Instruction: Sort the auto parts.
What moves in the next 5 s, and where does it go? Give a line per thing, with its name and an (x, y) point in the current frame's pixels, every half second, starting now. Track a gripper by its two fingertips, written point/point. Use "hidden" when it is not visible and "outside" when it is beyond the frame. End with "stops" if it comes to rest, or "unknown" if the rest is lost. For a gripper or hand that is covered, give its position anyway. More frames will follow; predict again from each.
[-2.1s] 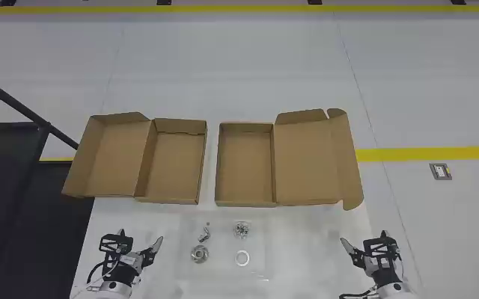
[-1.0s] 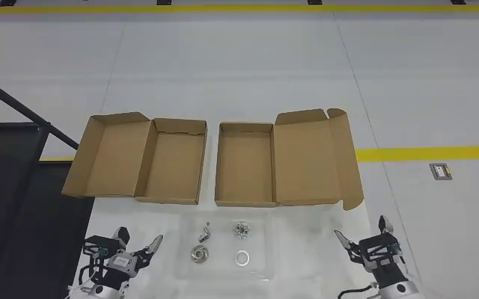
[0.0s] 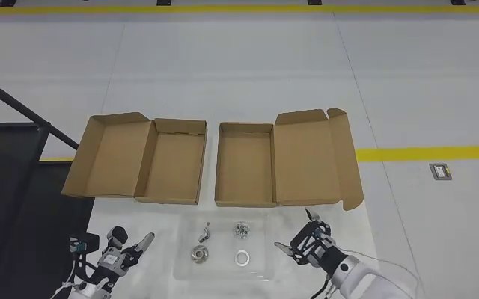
cylindrical metal coupling: (241, 229) (241, 229) (241, 229) (241, 229) (241, 229) (241, 229) (241, 229) hidden hidden (245, 166) (244, 161)
robot's right gripper: (273, 247)/(308, 208) (231, 247)/(262, 215) (231, 250)/(261, 217) (226, 252)/(261, 227) (225, 244)/(262, 225) (227, 240)/(261, 224) (227, 235)/(242, 227) (215, 230)/(230, 219) (222, 207)/(239, 201) (238, 163)/(253, 164) (237, 163)/(251, 163)

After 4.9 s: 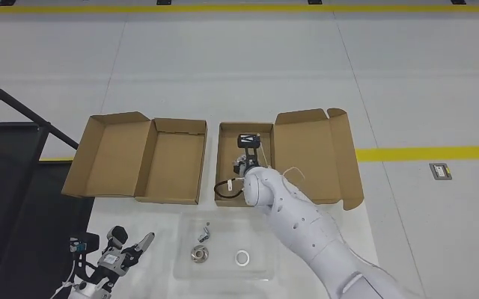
cylindrical metal coupling: (244, 161) (246, 163) hidden hidden hidden hidden (232, 173) (233, 169) (232, 171) (232, 174) (232, 175)
robot's right gripper: (236, 163)/(250, 163) (240, 164)/(254, 165) (232, 166)/(264, 168) (213, 162)/(251, 159) (211, 165)/(252, 162) (201, 192)/(241, 173) (205, 238)/(242, 204) (202, 245)/(238, 210) (210, 267)/(247, 237) (220, 272)/(256, 245) (225, 268)/(258, 245)

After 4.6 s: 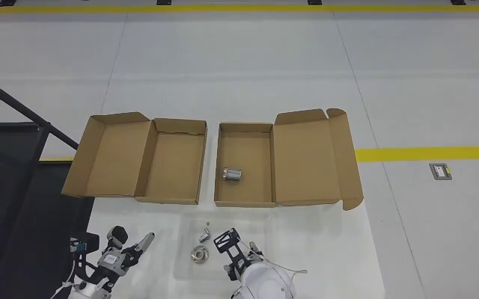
robot's right gripper: (222, 271)/(257, 247) (226, 269)/(258, 246) (229, 265)/(257, 247) (234, 261)/(251, 250) (235, 253)/(248, 245) (236, 229)/(239, 227) (224, 233)/(227, 231) (210, 249)/(221, 238) (211, 264)/(224, 249) (222, 269)/(234, 254) (222, 263)/(233, 250)

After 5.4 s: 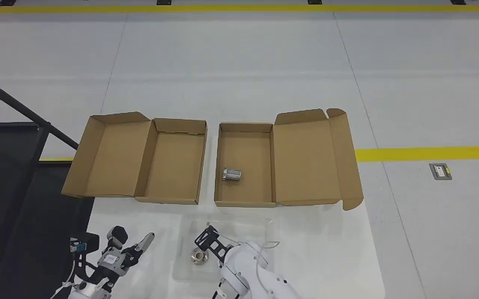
flat metal ring: hidden hidden hidden (249, 158) (251, 158) hidden (260, 170) stops
robot's left gripper: (118, 228)/(154, 235) (118, 228)/(154, 235) (118, 228)/(154, 235) (118, 228)/(154, 235) (118, 228)/(154, 235) (118, 228)/(154, 235) (118, 228)/(154, 235) (118, 228)/(154, 235) (126, 217)/(164, 236) (170, 214)/(199, 258) (186, 216)/(211, 262)
robot's right gripper: (225, 259)/(230, 253) (227, 233)/(227, 233) (230, 219)/(231, 218) (249, 172)/(249, 172) (256, 162)/(256, 162) (250, 164)/(266, 167) (233, 150)/(248, 152) (214, 174)/(249, 170) (208, 189)/(256, 175) (241, 245)/(288, 211) (246, 255)/(293, 219)

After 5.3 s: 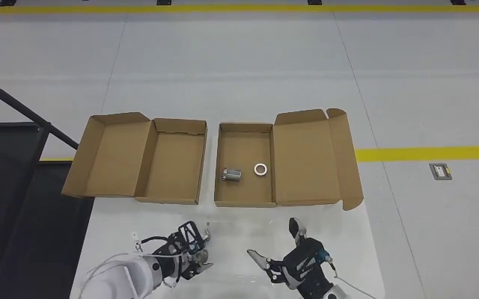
small metal elbow fitting: (205, 237) hidden hidden hidden hidden hidden hidden hidden hidden (207, 216) (204, 212)
robot's left gripper: (190, 221)/(213, 268) (197, 219)/(217, 262) (202, 223)/(215, 250) (202, 227)/(211, 246) (204, 228)/(212, 242) (211, 227)/(217, 239) (206, 226)/(212, 237) (210, 230)/(213, 235) (218, 226)/(221, 232) (220, 220)/(222, 224) (203, 202)/(206, 206)

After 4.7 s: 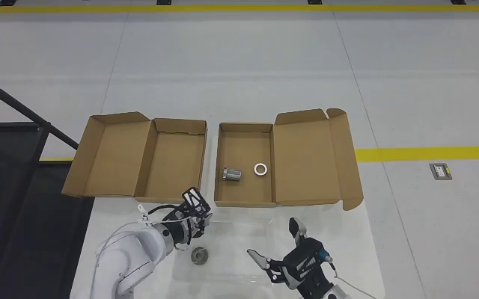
small metal elbow fitting: (207, 216) (202, 210) (182, 156) (176, 154) (174, 157) (175, 162) hidden hidden (174, 169) stops
robot's left gripper: (208, 207)/(211, 211) (203, 202)/(206, 206) (182, 153)/(186, 155) (177, 150)/(181, 151) (171, 154)/(175, 154) (169, 154)/(184, 156) (177, 146)/(194, 151) (179, 178)/(202, 210) (182, 191)/(204, 229) (203, 208)/(216, 259) (204, 221)/(211, 271)
robot's right gripper: (246, 255)/(293, 219) (246, 255)/(293, 219) (246, 255)/(293, 219) (246, 255)/(293, 219) (246, 255)/(293, 219) (246, 255)/(293, 219) (246, 255)/(293, 219) (246, 255)/(293, 219) (246, 255)/(293, 219) (266, 233)/(318, 215) (281, 224)/(334, 215)

